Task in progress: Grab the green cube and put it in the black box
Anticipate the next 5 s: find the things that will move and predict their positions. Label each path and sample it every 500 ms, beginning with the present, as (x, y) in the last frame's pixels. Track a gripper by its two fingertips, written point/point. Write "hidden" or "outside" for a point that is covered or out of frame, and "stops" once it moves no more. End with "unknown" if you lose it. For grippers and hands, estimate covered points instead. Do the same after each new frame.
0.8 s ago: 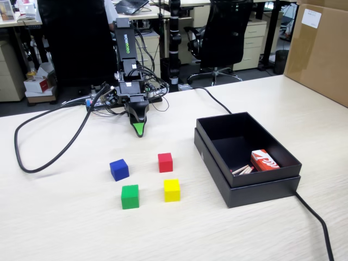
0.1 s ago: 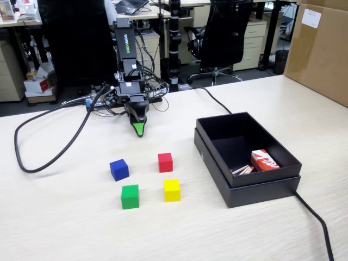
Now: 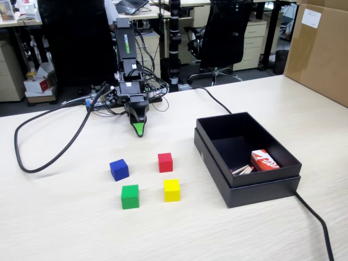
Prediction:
green cube: (130, 197) (130, 197) (130, 197) (130, 197) (130, 197) (130, 197) (130, 197) (130, 197) (130, 195) (133, 184) (159, 133)
black robot gripper: (140, 136)/(140, 135) (140, 136)/(140, 135) (141, 136)/(141, 135) (140, 134)/(140, 133) (139, 124)/(138, 122) (133, 125)/(128, 125) (130, 149)/(122, 157) (129, 188)/(121, 206) (130, 190)/(126, 205) (133, 182)/(134, 196) (159, 132)/(164, 142)

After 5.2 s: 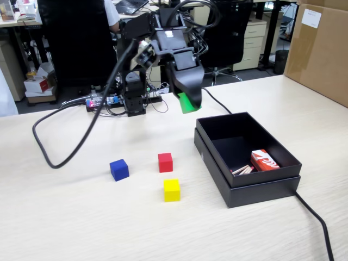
green cube: (189, 102) (241, 125) (225, 152) (227, 157) (231, 158) stops
black robot gripper: (185, 103)/(197, 107) (234, 123)/(255, 127) (222, 151)/(240, 150) (221, 153)/(240, 149) (230, 129)/(254, 116) (171, 106)/(179, 90) (141, 124)/(142, 117) (140, 137)/(140, 135) stops

